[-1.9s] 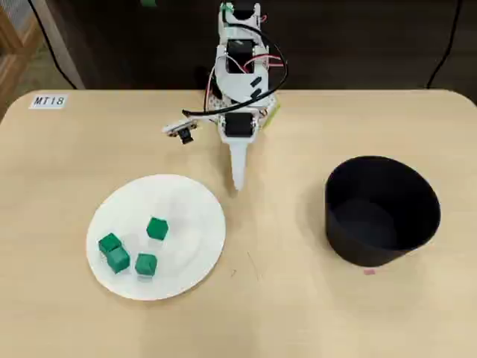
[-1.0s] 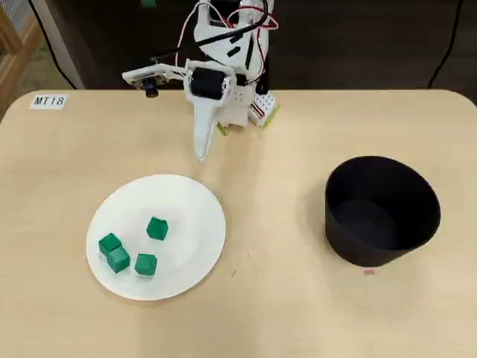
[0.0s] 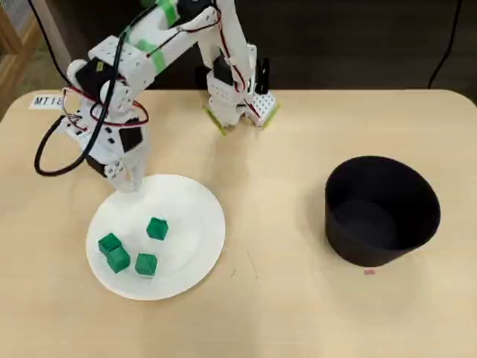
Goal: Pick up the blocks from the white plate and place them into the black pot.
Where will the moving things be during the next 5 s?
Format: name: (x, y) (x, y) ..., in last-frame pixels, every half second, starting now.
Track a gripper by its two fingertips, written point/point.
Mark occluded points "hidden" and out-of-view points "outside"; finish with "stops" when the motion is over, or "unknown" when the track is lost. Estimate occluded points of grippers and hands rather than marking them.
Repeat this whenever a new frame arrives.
green cube: (110, 245) (110, 245) (110, 245) (110, 245) (110, 247) (114, 246) (182, 214) (313, 188) (377, 182) (386, 204) (386, 232)
gripper: (135, 189)/(134, 189) (131, 200)/(95, 228) (129, 221)/(92, 251) (122, 236)/(88, 263) (120, 246)/(102, 261) (102, 255)/(91, 263) (141, 230)/(131, 237) (340, 190)/(348, 193) (389, 184)/(401, 185) (388, 187)/(417, 190) (248, 229)/(248, 229)

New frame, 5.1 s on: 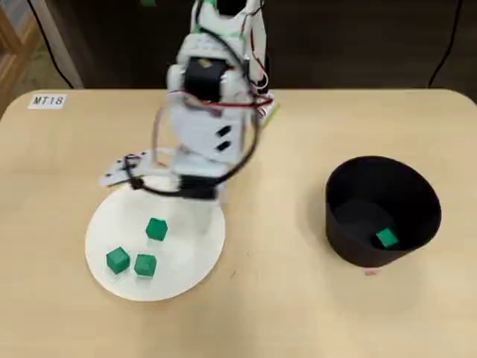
green cube: (118, 260) (118, 260) (119, 260) (120, 260) (120, 260) (119, 261) (96, 266) (189, 240) (313, 207) (385, 195) (380, 213)
gripper: (200, 232)/(200, 232) (134, 232)/(134, 232) (121, 247)/(114, 254) (137, 241)/(118, 267) (130, 242)/(103, 272) (125, 255)/(114, 266) (102, 268)/(90, 276) (234, 219)/(232, 223) (393, 179)/(406, 180) (380, 194)/(393, 197) (371, 201)/(409, 209)

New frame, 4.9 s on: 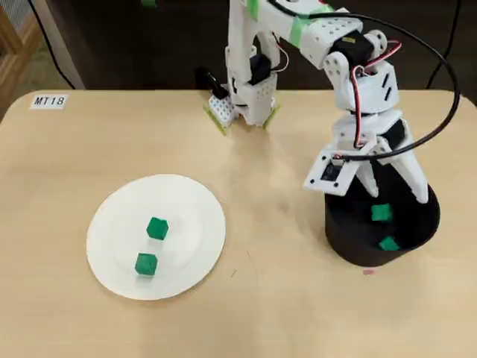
green cube: (382, 213) (373, 214) (364, 214) (359, 214) stops
green cube: (146, 265) (146, 265) (146, 265) (146, 265) (146, 265) (146, 265) (146, 265) (147, 265) (151, 265) (129, 266) (134, 265)
gripper: (376, 196)/(421, 205) (304, 227)/(304, 227) (193, 225)/(193, 225) (163, 218)/(163, 218) (163, 228)/(146, 227) (168, 233)/(143, 233) (159, 251)/(133, 251) (157, 261)/(135, 261) (161, 265)/(147, 266) (130, 265)/(116, 268) (118, 267)/(105, 275)

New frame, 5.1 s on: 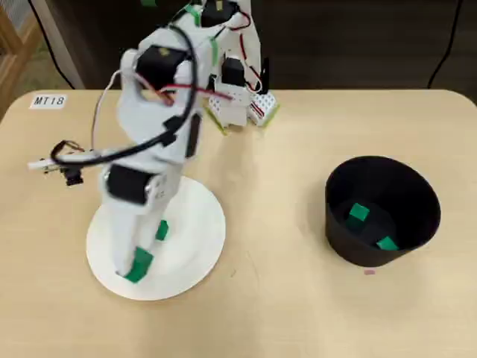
green cube: (359, 214) (359, 214) (359, 214) (356, 213) (351, 211) (347, 209) stops
green cube: (136, 265) (357, 201) (384, 206) (378, 225) (383, 219) (386, 214) stops
gripper: (139, 265)/(129, 273) (353, 205)/(363, 206) (388, 191)/(401, 191) (368, 191)/(384, 192) (194, 210)/(194, 210) (175, 214)/(174, 216) (169, 201)/(142, 241) (162, 210)/(135, 260) (161, 212)/(137, 262) (163, 220)/(148, 251) (163, 227)/(158, 237)

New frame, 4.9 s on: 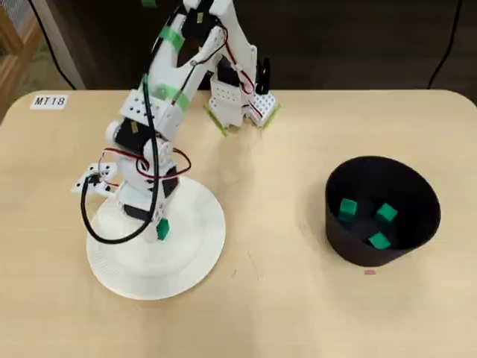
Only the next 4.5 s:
green cube: (160, 229) (186, 252) (376, 174) (382, 182) (389, 208) (394, 230) stops
gripper: (163, 225)/(157, 235) (186, 256)/(182, 264) (369, 186)/(380, 184) (381, 185)/(391, 184) (377, 188)/(409, 184) (286, 198)/(286, 198) (240, 181)/(240, 181) stops

